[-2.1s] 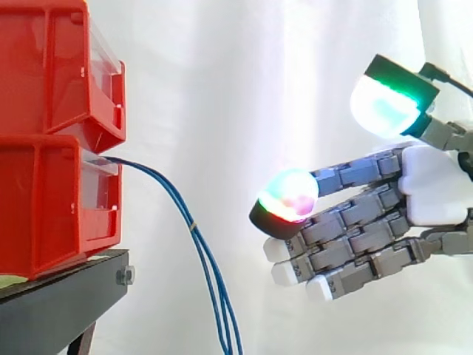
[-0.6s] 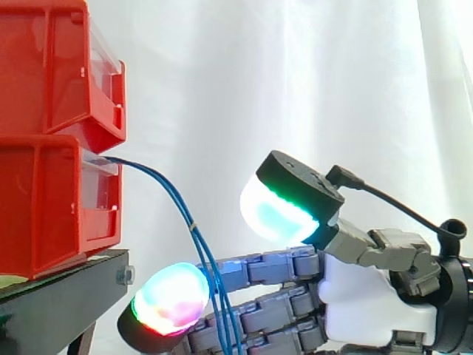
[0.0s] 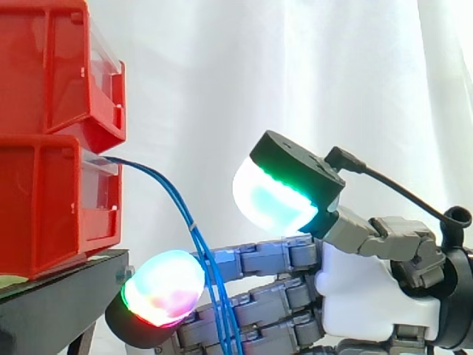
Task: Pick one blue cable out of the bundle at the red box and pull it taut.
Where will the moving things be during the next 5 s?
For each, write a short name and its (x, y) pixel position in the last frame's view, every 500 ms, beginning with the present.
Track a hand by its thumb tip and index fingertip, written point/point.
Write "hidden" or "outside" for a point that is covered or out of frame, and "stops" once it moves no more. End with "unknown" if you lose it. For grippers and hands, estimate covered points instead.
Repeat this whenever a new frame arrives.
blue cable: (197, 229) (197, 229) (197, 229) (197, 229) (199, 229) (198, 229) (201, 229) (203, 228) (202, 228) (201, 229) (210, 227)
blue cable: (194, 229) (194, 229) (194, 229) (195, 229) (196, 229) (196, 229) (199, 229) (201, 229) (200, 229) (200, 229) (208, 228)
blue cable: (191, 229) (191, 229) (191, 229) (192, 229) (193, 229) (193, 229) (196, 229) (199, 229) (198, 229) (198, 229) (205, 227)
robot hand with glowing fingertips: (257, 209)/(169, 274) (252, 240)/(178, 298) (247, 237)/(182, 288) (238, 223)/(182, 268) (231, 214)/(181, 254) (223, 211)/(173, 241) (221, 212)/(177, 238) (218, 220)/(183, 237) (218, 227)/(184, 238) (219, 234)/(187, 246) (217, 216)/(186, 230)

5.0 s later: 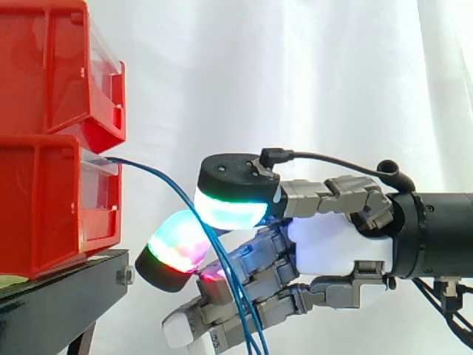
blue cable: (210, 227) (211, 227) (213, 226) (225, 217) (251, 203) (262, 198) stops
blue cable: (208, 228) (209, 228) (211, 226) (222, 218) (247, 201) (256, 195) stops
blue cable: (205, 227) (206, 227) (208, 226) (218, 216) (238, 194) (244, 185) stops
robot hand with glowing fingertips: (217, 216)/(186, 230) (220, 217)/(188, 235) (222, 216)/(190, 234) (228, 200)/(195, 217) (239, 175)/(206, 190) (245, 162)/(211, 182) (248, 151)/(212, 182) (255, 156)/(212, 182) (253, 170)/(214, 182) (265, 180)/(216, 185) (257, 169)/(217, 186)

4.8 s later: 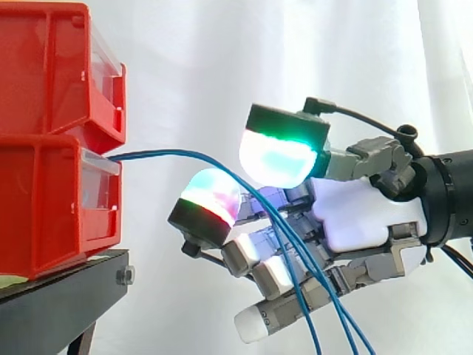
blue cable: (261, 199) (261, 199) (259, 200) (261, 200) (263, 201) (264, 201) (263, 199) (261, 194) (258, 189) stops
blue cable: (255, 195) (256, 197) (255, 198) (257, 199) (259, 199) (261, 201) (265, 205) stops
blue cable: (245, 186) (245, 187) (245, 190) (246, 191) (248, 192) (250, 192) (251, 193) (233, 200) (206, 211) (207, 214) (203, 215)
robot hand with glowing fingertips: (265, 172)/(217, 186) (245, 165)/(218, 187) (251, 179)/(222, 193) (252, 180)/(226, 194) (252, 181)/(230, 195) (255, 183)/(233, 196) (267, 191)/(235, 195) (273, 187)/(236, 194) (264, 173)/(236, 193) (255, 175)/(236, 193) (261, 175)/(236, 193)

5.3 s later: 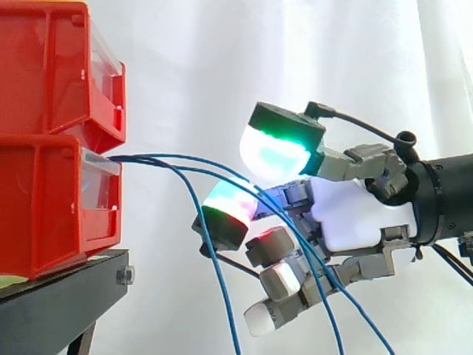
blue cable: (258, 189) (259, 189) (264, 191) (270, 197) (268, 196) (269, 200) (269, 195) (265, 200) (259, 218) (254, 238) (255, 239)
blue cable: (269, 206) (261, 209) (240, 221) (218, 228) (197, 227) (190, 231) (192, 231) (190, 232) (186, 235) (181, 240) (180, 240)
blue cable: (200, 213) (204, 216) (200, 217) (197, 223) (193, 227) (185, 227) (187, 228) (186, 228) (181, 229) (170, 230) (168, 230)
robot hand with glowing fingertips: (264, 168)/(236, 192) (248, 161)/(235, 192) (246, 172)/(236, 192) (248, 177)/(239, 197) (248, 177)/(239, 197) (251, 183)/(243, 203) (251, 180)/(244, 198) (252, 187)/(245, 204) (262, 212)/(253, 229) (280, 246)/(268, 263) (284, 249)/(272, 265)

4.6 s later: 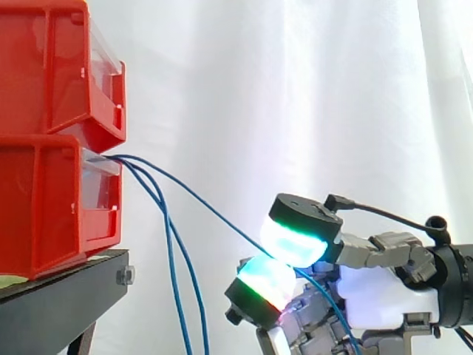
blue cable: (253, 243) (255, 238) (258, 233) stops
robot hand with glowing fingertips: (283, 253)/(271, 270) (284, 248)/(272, 264) (286, 243)/(273, 258) stops

